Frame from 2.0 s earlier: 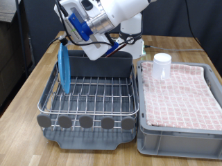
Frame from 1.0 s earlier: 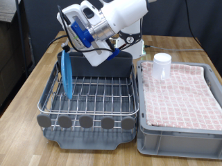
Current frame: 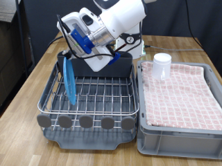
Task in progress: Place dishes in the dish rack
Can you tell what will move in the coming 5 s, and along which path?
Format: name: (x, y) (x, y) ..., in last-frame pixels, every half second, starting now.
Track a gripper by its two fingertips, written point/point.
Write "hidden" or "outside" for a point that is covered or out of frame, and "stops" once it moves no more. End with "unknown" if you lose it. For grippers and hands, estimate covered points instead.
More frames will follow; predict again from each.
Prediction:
blue plate: (69, 81) (67, 87) stops
gripper: (65, 56)/(65, 57) (63, 54)/(69, 62) (62, 52)/(81, 66) (60, 47)/(83, 58) (64, 45)/(88, 54) (93, 50)/(117, 56) (122, 45)/(147, 49) (136, 36)/(162, 41) (150, 35)/(177, 37) (169, 29)/(196, 32) (168, 32)/(194, 35)

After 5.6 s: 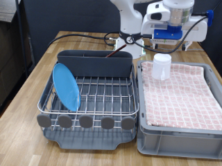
white mug: (162, 67) (162, 67) (162, 67) (162, 67) (162, 67) (162, 67) (162, 67) (161, 67) (162, 64) (162, 60) (158, 60)
gripper: (156, 48)/(180, 50) (157, 51)/(181, 52) (159, 59)/(182, 61) (157, 65)/(180, 68) (154, 68)/(175, 71) (150, 72)/(172, 75) (153, 74)/(167, 76) (159, 75)/(161, 76) (159, 73)/(161, 73) (159, 67)/(161, 67) (155, 66)/(157, 66)

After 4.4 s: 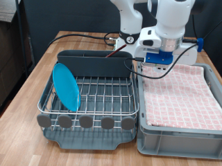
white mug: (163, 61) (159, 60) (155, 59) (149, 60) (142, 72) (137, 85) (134, 94) (131, 102) (130, 107) (128, 112) (127, 118)
gripper: (160, 68)/(162, 68) (155, 66)/(157, 66) (152, 65)/(154, 65) (147, 64)/(149, 64) (134, 79)/(137, 80) (133, 89)/(136, 90) (131, 98)/(134, 98) (125, 106)/(128, 107) (125, 112)/(127, 113) (123, 117)/(125, 118) (120, 121)/(123, 122)

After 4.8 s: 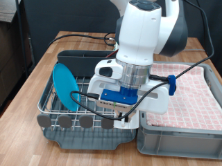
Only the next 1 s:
white mug: (127, 115) (127, 122) (128, 128)
gripper: (121, 120)/(123, 121) (114, 118)/(129, 120) (113, 103)/(144, 104)

